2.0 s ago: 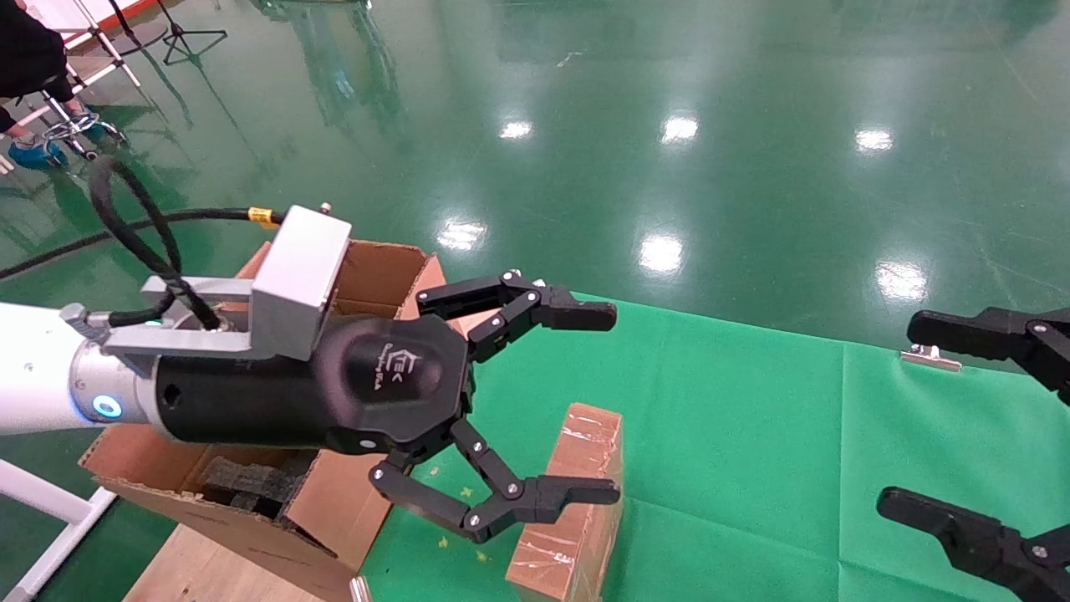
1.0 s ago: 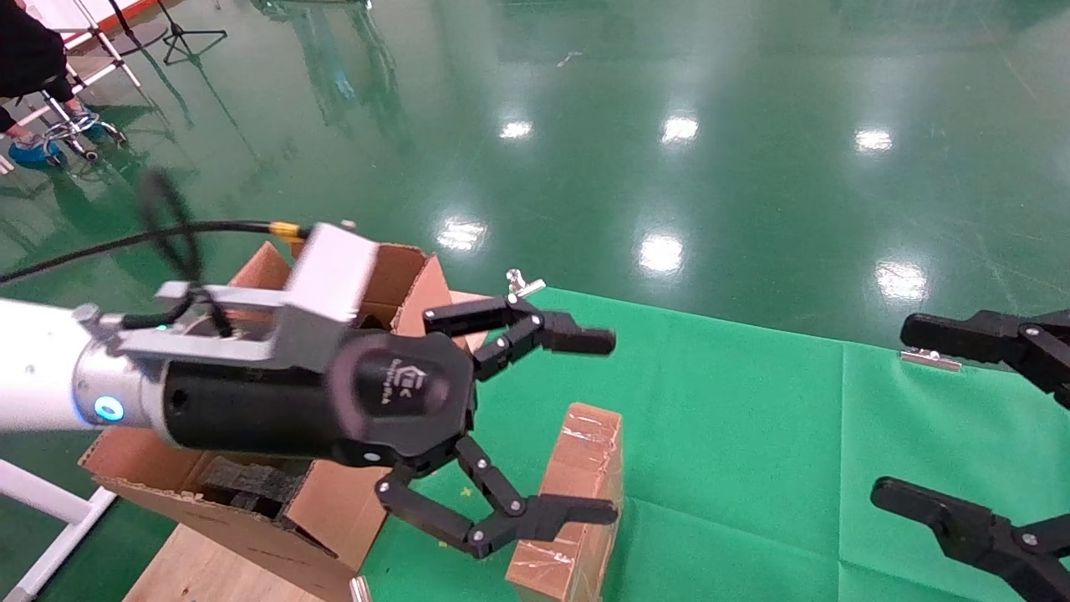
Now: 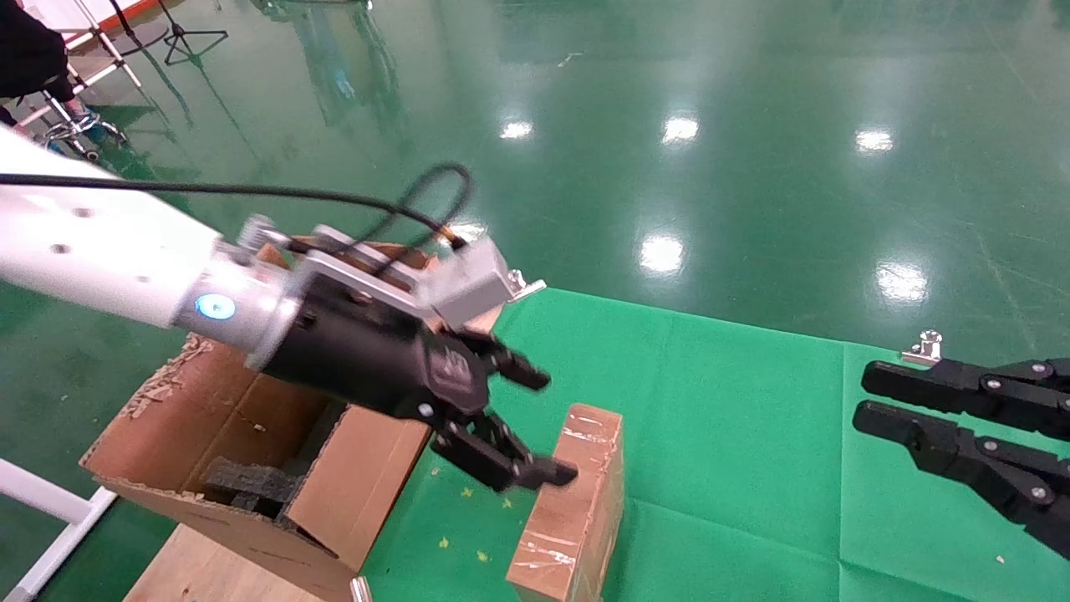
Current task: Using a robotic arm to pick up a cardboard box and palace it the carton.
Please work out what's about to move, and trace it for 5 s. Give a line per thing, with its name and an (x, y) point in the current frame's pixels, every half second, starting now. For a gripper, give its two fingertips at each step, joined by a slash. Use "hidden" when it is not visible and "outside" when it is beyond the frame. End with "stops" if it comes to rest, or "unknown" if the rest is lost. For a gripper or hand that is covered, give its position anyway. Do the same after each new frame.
small taped cardboard box: (573, 513) (573, 513) (573, 513) (573, 513) (573, 513) (568, 512) (578, 527) (468, 227) (266, 210) (195, 317) (210, 371)
robot's left gripper: (580, 487)/(567, 402) (595, 501)/(561, 429) (599, 544)/(555, 472) (606, 566)/(560, 494) (603, 567)/(558, 498) (600, 562)/(565, 506) (588, 508)/(571, 485) (462, 241)/(453, 235) (252, 200)/(243, 196) (182, 301)/(173, 298) (186, 351)/(178, 348)
robot's right gripper: (1031, 473)/(1040, 419) (1029, 450)/(1031, 438) (1030, 448)/(1031, 439) (1030, 448)/(1031, 439) (1030, 453)/(1033, 434) (1035, 485)/(1047, 410) (1059, 530)/outside outside stops

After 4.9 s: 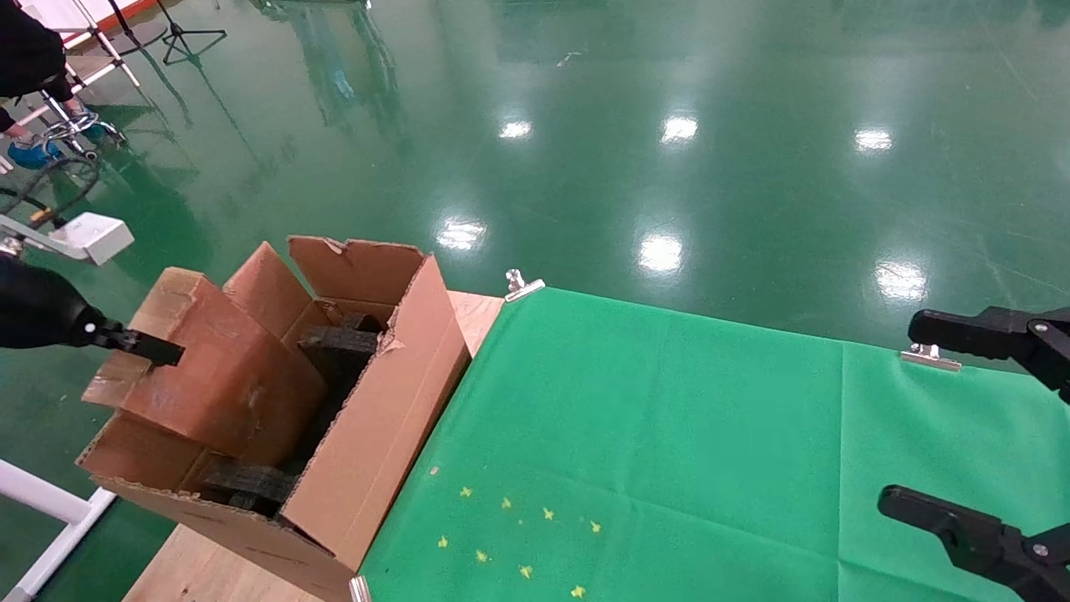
small taped cardboard box: (207, 370) (220, 376) (232, 382) (247, 390) (259, 400) (264, 408) (264, 410) (267, 411) (299, 426) stops
robot's left gripper: (183, 344)/(175, 341) (199, 368)/(191, 365) (212, 369)/(204, 366) (235, 382)/(228, 379) (255, 400)/(249, 397) (265, 412)/(260, 410) (264, 416)/(254, 413) (264, 411)/(237, 402) (284, 348)/(241, 336) (355, 189)/(314, 196) (391, 145)/(358, 160)

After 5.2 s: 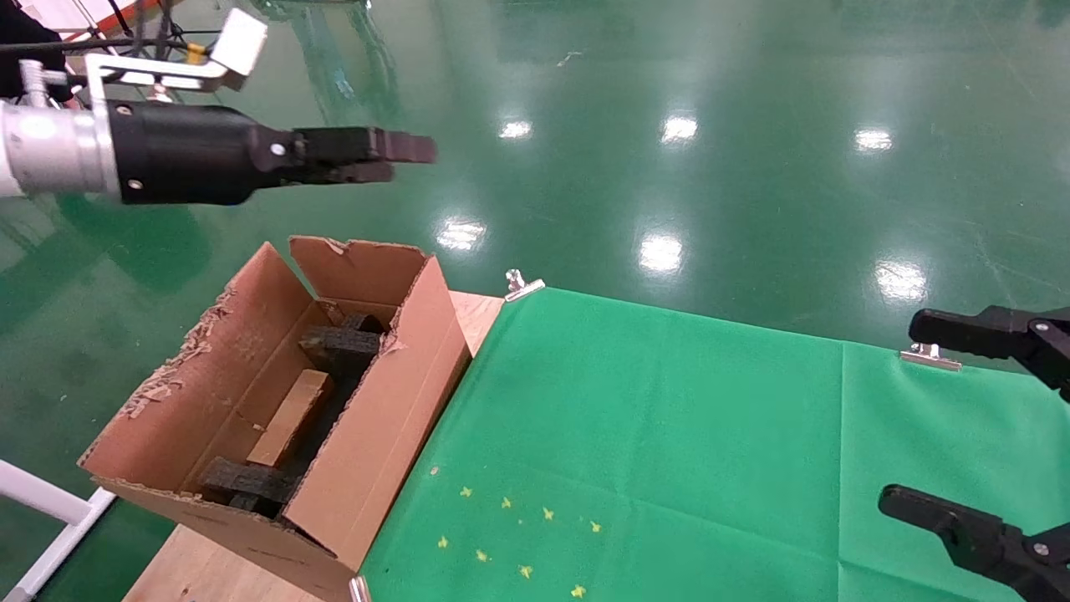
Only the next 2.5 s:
robot's left gripper: (421, 161)/(388, 169) (504, 218)/(477, 199) (563, 289)/(543, 234) (599, 394)/(591, 286) (610, 492)/(612, 339) (610, 484)/(611, 334)

